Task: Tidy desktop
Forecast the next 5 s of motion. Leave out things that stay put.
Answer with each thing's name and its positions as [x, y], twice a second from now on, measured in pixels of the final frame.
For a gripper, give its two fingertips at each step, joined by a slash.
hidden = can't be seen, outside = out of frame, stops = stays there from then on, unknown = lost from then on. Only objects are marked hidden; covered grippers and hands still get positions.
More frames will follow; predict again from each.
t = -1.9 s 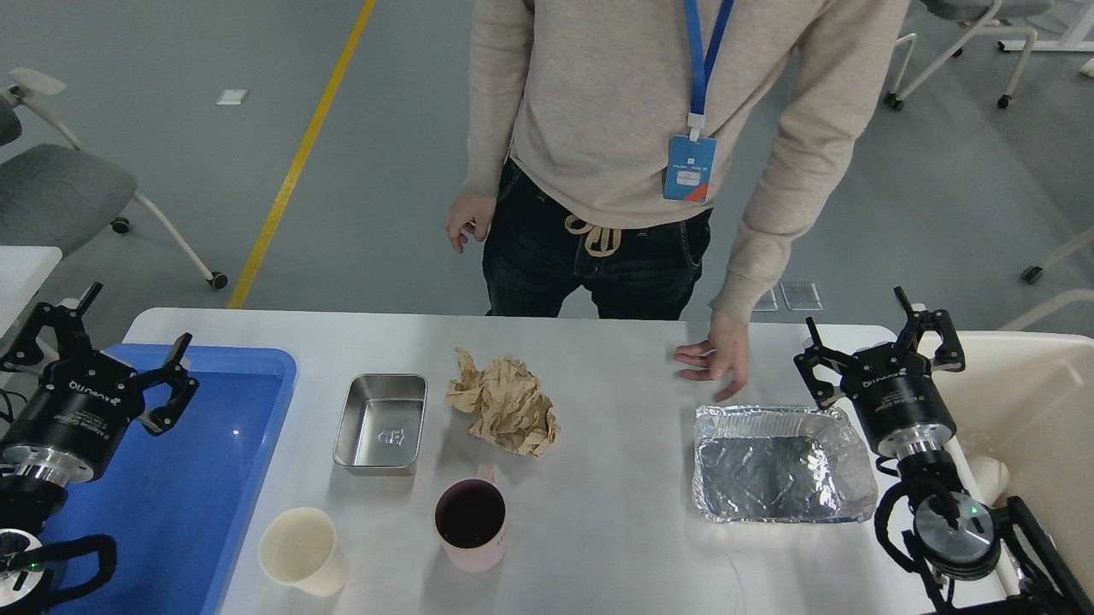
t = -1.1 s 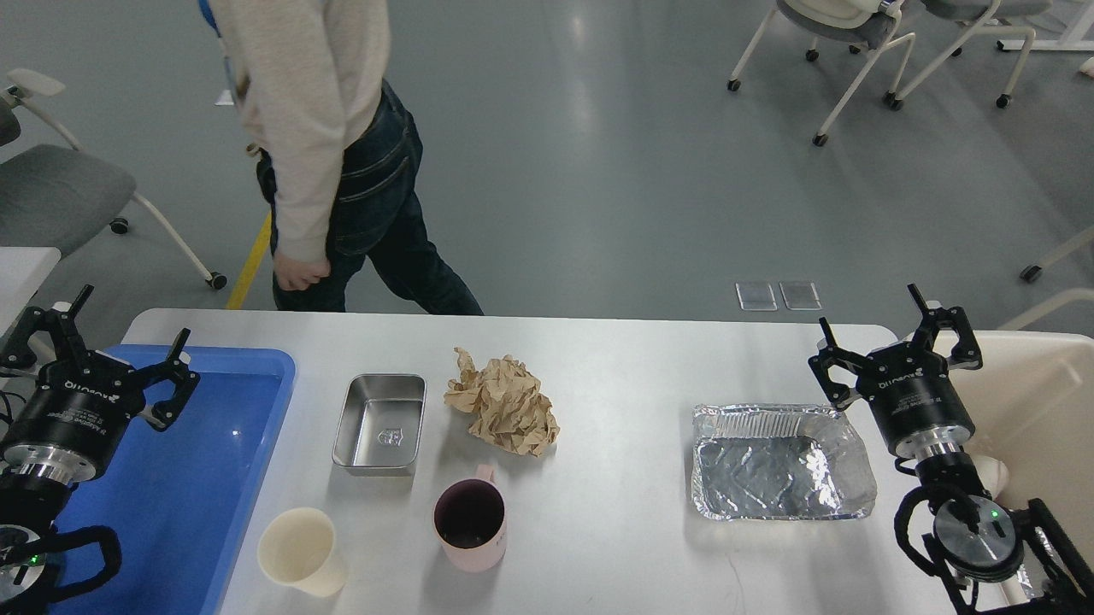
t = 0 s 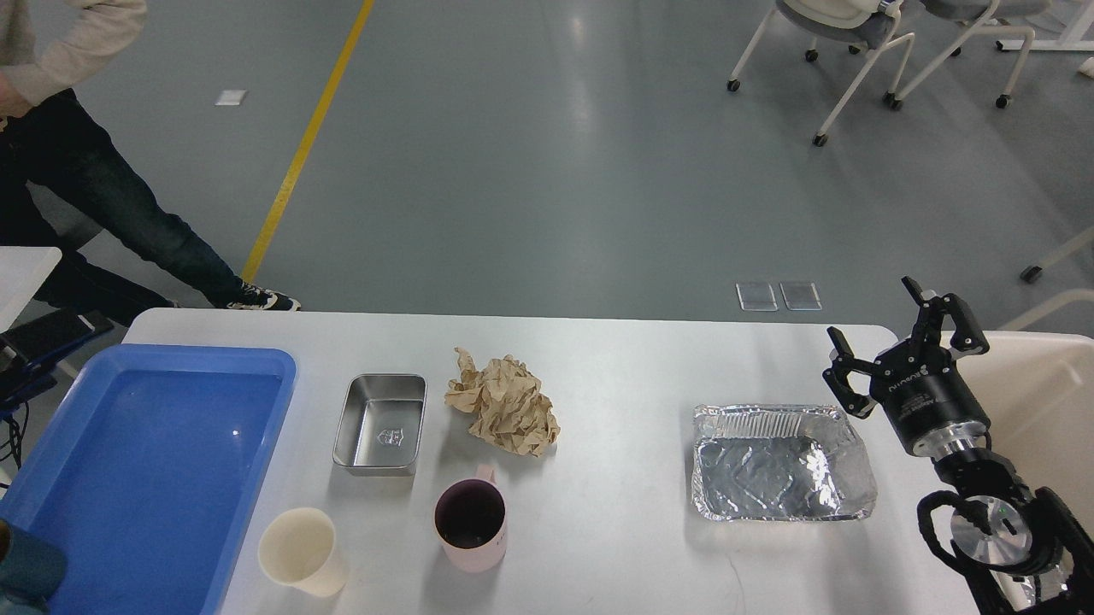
pink mug: [472, 523] [472, 523] [472, 523] [472, 523] [472, 523] [472, 523] [466, 504] [461, 485] [456, 444] [320, 393] [178, 362]
robot's left gripper: [103, 323]/[48, 373] [137, 367]/[65, 393] [273, 322]/[212, 337] [424, 419]/[363, 411] [440, 469]/[380, 458] [454, 480]/[396, 462] [469, 493]/[425, 474] [445, 489]/[444, 488] [434, 433]/[432, 433] [360, 251]/[359, 251] [147, 359]/[145, 358]
robot's right gripper: [903, 272]/[835, 318] [909, 267]/[842, 315] [908, 267]/[843, 316] [910, 273]/[851, 324] [910, 273]/[853, 324] [914, 275]/[857, 326] [919, 274]/[862, 325] [926, 271]/[868, 321] [927, 270]/[869, 321] [927, 268]/[868, 319] [918, 268]/[861, 319]

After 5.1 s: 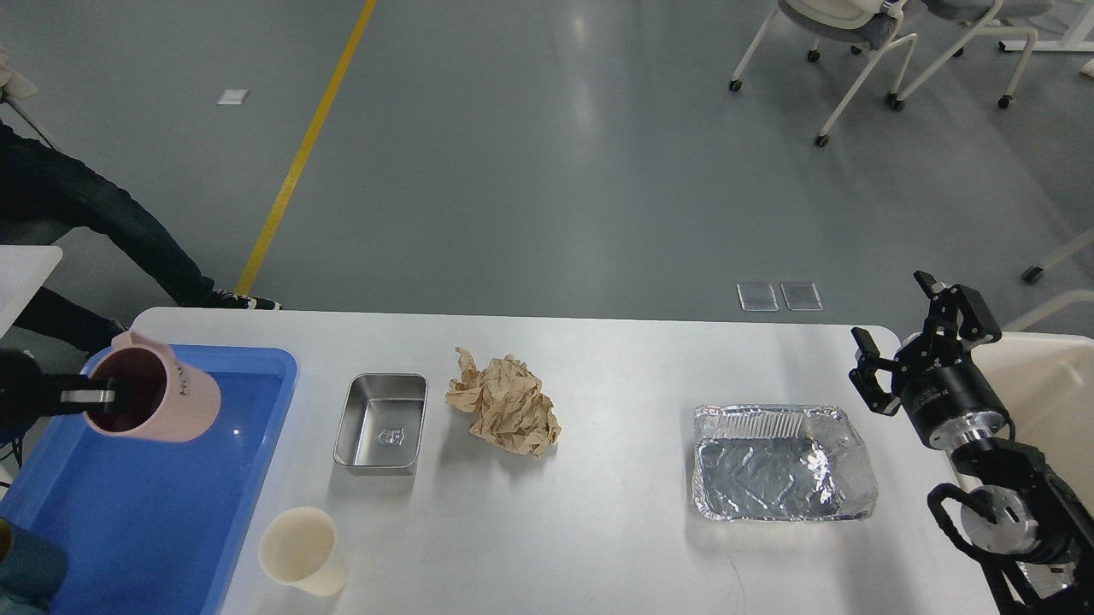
pink mug: [154, 393] [103, 498] [123, 546] [133, 553] stops
small rectangular steel tin: [381, 424] [381, 424] [381, 424] [381, 424] [381, 424] [381, 424] [381, 424] [381, 424] [381, 424] [376, 418] [367, 405]
robot's left gripper: [116, 395]/[113, 395] [72, 499]/[68, 500] [95, 548]/[87, 549] [134, 548]/[56, 560] [132, 435]/[50, 440] [210, 324]/[147, 318] [221, 311]/[158, 308] [316, 336]/[261, 350] [354, 397]/[303, 415] [363, 436]/[343, 441] [345, 432]/[345, 432]
robot's right gripper: [916, 266]/[859, 318] [917, 270]/[861, 321] [924, 273]/[867, 324] [928, 273]/[872, 324] [923, 269]/[867, 320] [933, 268]/[878, 321] [933, 272]/[879, 324] [934, 273]/[880, 325] [944, 277]/[889, 329] stops

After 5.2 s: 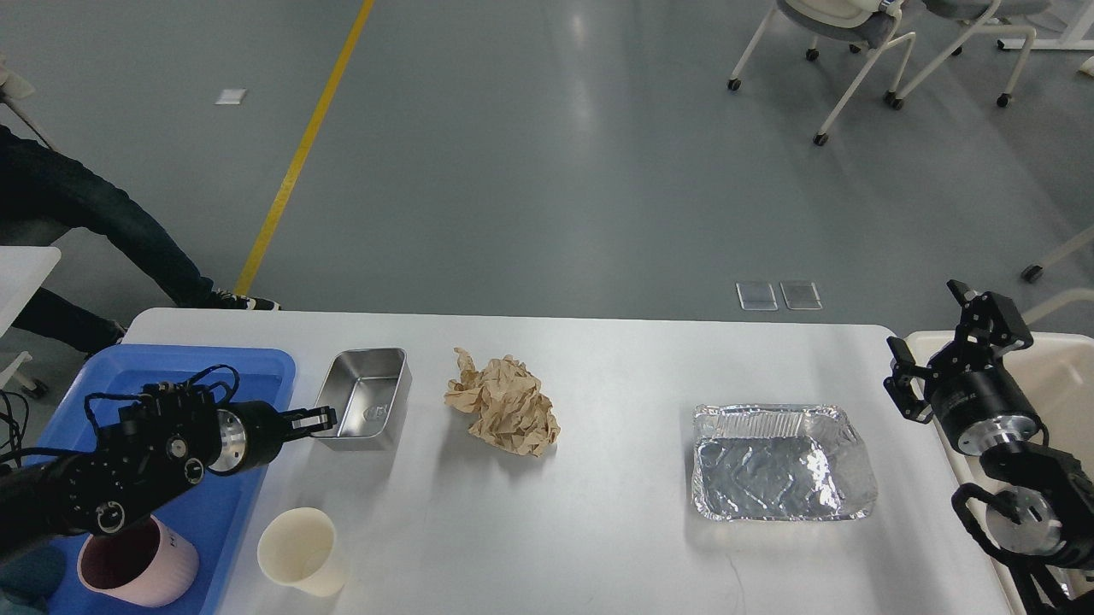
small rectangular steel tin: [362, 400] [246, 287] [153, 309] [147, 397] [168, 420] stops
robot's left gripper: [324, 395]/[324, 395] [178, 251]/[177, 251] [96, 357]/[94, 357] [132, 412]/[70, 430] [124, 335]/[68, 376] [173, 169]/[195, 238] [137, 269]/[209, 317] [143, 302]/[217, 344] [144, 319]/[216, 361] [158, 322]/[227, 365] [178, 329]/[244, 373]
robot's right gripper: [951, 274]/[896, 326] [938, 273]/[884, 325] [937, 274]/[884, 326] [941, 277]/[889, 329] [941, 278]/[889, 331] [894, 276]/[873, 333] [815, 312]/[845, 344] [976, 448]/[1048, 443] [1092, 580]/outside [964, 490]/[1034, 495] [865, 459]/[924, 464]

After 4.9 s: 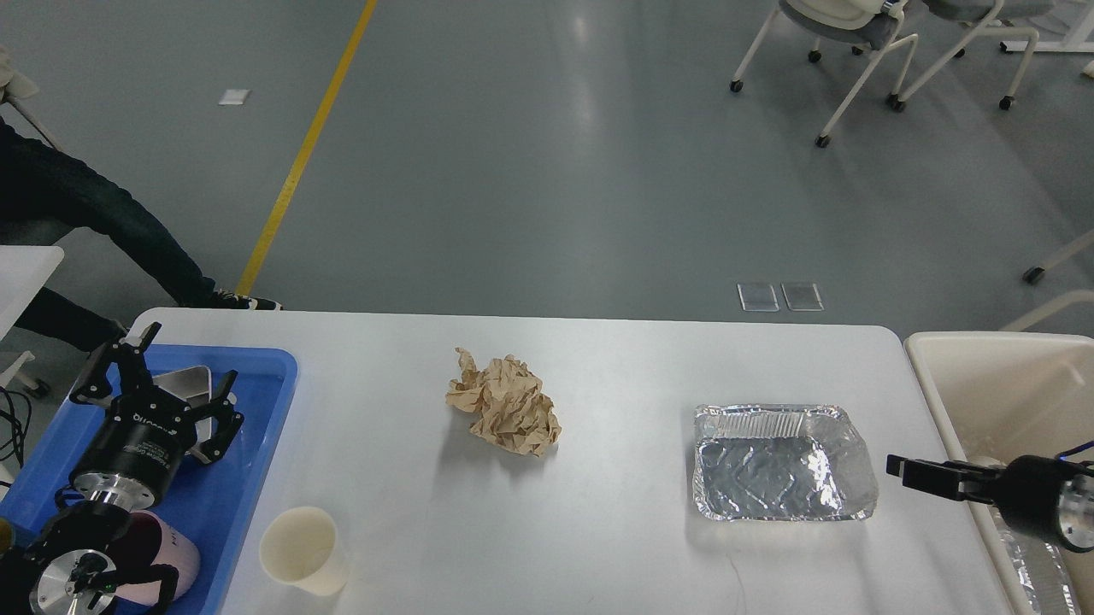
aluminium foil tray: [783, 463] [783, 463] [783, 463] [781, 429] [778, 380] [775, 331] [705, 336] [673, 344] [668, 348] [672, 353] [677, 358]
robot's left gripper: [169, 326]/[236, 370] [181, 330]/[246, 375] [186, 333]/[250, 378] [186, 334]/[250, 379] [185, 333]/[248, 379] [207, 327]/[266, 376] [168, 296]/[184, 366] [106, 269]/[58, 316] [164, 340]/[96, 355] [266, 470]/[205, 475] [308, 533]/[261, 522]
robot's right gripper: [878, 459]/[938, 463] [830, 459]/[888, 463] [820, 478]/[826, 479] [812, 478]/[812, 478] [894, 410]/[894, 410] [836, 355]/[836, 355] [761, 355]/[761, 355] [721, 365]/[721, 365] [721, 370]/[721, 370] [724, 378]/[724, 378] [736, 380]/[736, 380]

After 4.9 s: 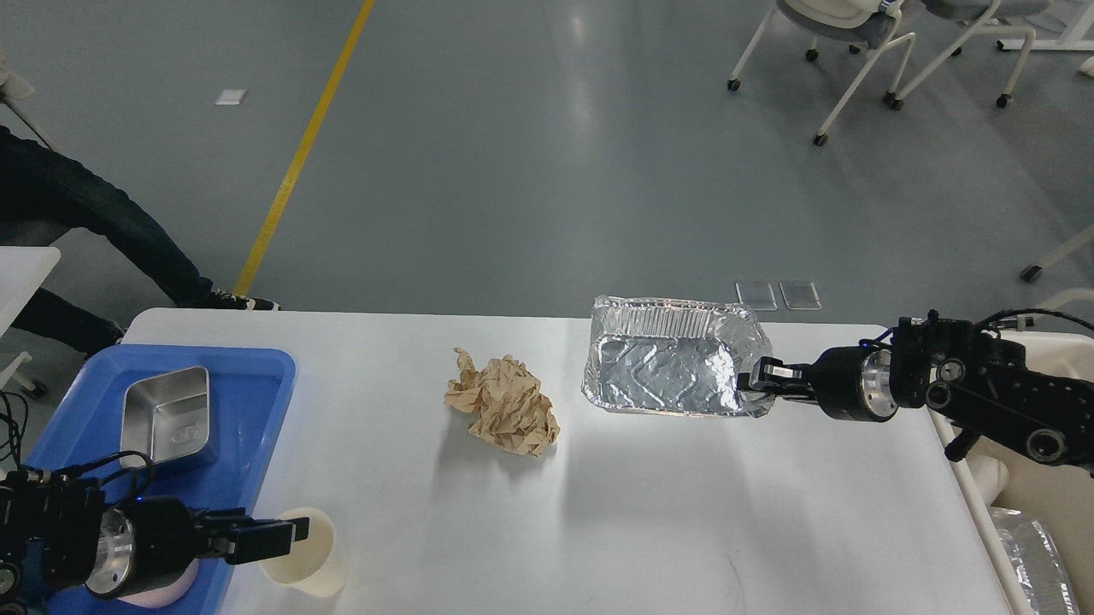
aluminium foil tray: [677, 357] [675, 360] [661, 364] [635, 368] [620, 377] [610, 379] [608, 379] [607, 379] [605, 379] [608, 384] [613, 389]
white paper cup: [303, 552] [303, 552] [309, 525] [248, 354] [364, 217] [523, 279] [564, 306] [602, 324] [640, 342] [650, 352] [656, 358]
robot's left gripper: [308, 528]/[253, 518] [290, 527]/[283, 525] [296, 507]/[296, 507] [224, 331]/[224, 331] [357, 178]/[356, 177] [527, 251]/[526, 250] [553, 284]/[552, 283] [610, 328]/[608, 326] [656, 335]/[597, 302] [620, 263]/[559, 239] [217, 223]/[141, 218]
robot's right gripper: [734, 379]/[734, 379] [730, 384]/[730, 384] [715, 385]/[715, 385] [690, 387]/[690, 387] [674, 398]/[674, 398] [665, 399]/[665, 399] [663, 397]/[663, 397] [663, 396]/[663, 396] [659, 397]/[659, 397] [667, 400]/[667, 400] [671, 409]/[671, 409]

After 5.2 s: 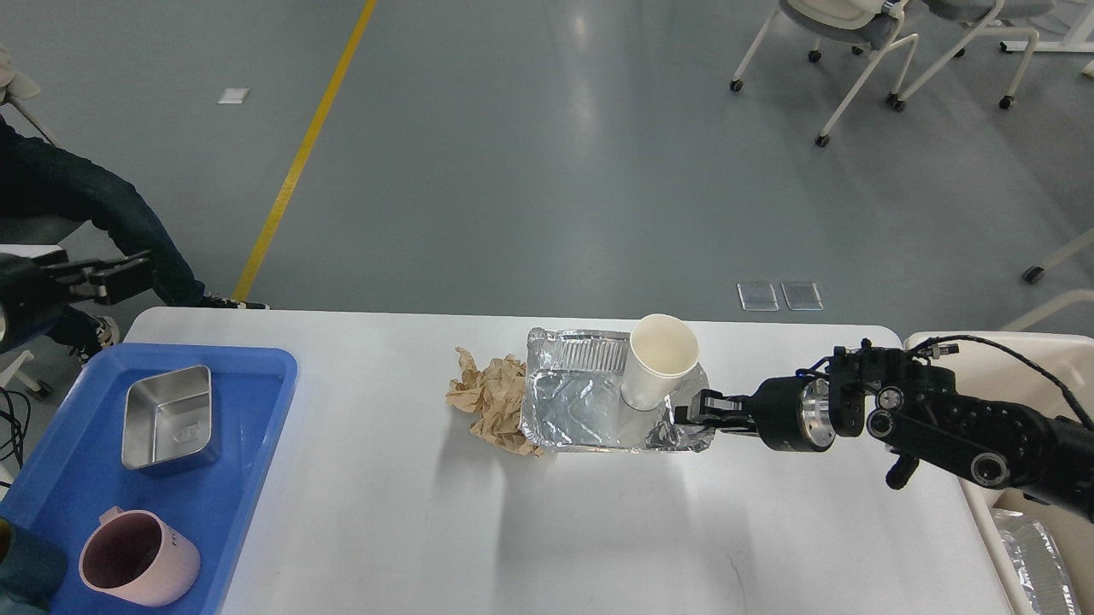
aluminium foil tray: [615, 391] [620, 398] [622, 401] [625, 396] [636, 389] stops
white paper cup: [658, 360] [662, 369] [663, 372] [667, 366] [678, 359] stops
crumpled brown paper: [504, 405] [504, 405] [504, 405] [504, 405] [504, 405] [514, 406] [525, 402] [516, 389] [476, 357] [366, 260] [421, 96]
robot's left gripper: [138, 260]/[56, 261] [208, 395]/[138, 388] [257, 387]/[194, 390] [412, 362]/[359, 369] [491, 391]/[437, 386] [505, 383]/[453, 375] [507, 388]/[471, 379] [495, 388]/[495, 388] [443, 353]/[442, 353] [324, 275]/[322, 275] [441, 101]/[438, 100]
robot's right gripper: [671, 414]/[671, 414] [675, 420]/[675, 420] [676, 423]/[676, 423] [675, 419]/[675, 419] [693, 414]/[693, 414] stops

